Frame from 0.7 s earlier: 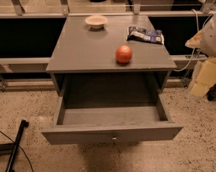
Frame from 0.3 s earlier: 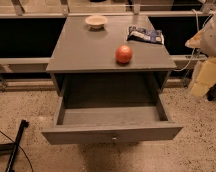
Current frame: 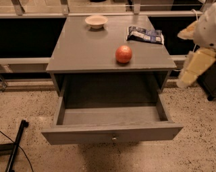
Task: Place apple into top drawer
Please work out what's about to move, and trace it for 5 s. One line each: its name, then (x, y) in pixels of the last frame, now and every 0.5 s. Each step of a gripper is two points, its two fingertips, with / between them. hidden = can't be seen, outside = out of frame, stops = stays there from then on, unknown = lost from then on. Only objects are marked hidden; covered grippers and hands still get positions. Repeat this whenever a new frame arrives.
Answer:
red apple: (124, 54) (124, 54) (124, 54) (124, 54) (123, 54) (122, 54) (123, 53) (130, 55) (140, 64) (144, 74) (147, 92)
robot gripper with yellow fingers: (178, 35)/(181, 85) (151, 23)/(151, 64) (136, 24)/(133, 58) (128, 31)/(124, 58) (124, 37)/(120, 59) (120, 44)/(116, 60) (120, 46)/(116, 60) (126, 47)/(124, 63) (135, 56)/(134, 73) (139, 66)/(138, 83) (142, 84)/(141, 100)

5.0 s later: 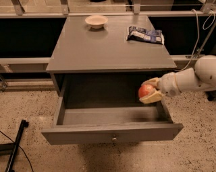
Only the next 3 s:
red apple: (147, 92) (140, 104) (133, 110) (133, 109) (134, 110) (135, 111) (136, 111)
robot gripper with yellow fingers: (142, 84)/(141, 100) (136, 97)/(135, 112) (129, 102)/(128, 118) (129, 102)/(129, 118) (130, 100)/(129, 120) (132, 95)/(132, 122) (137, 86)/(139, 122)

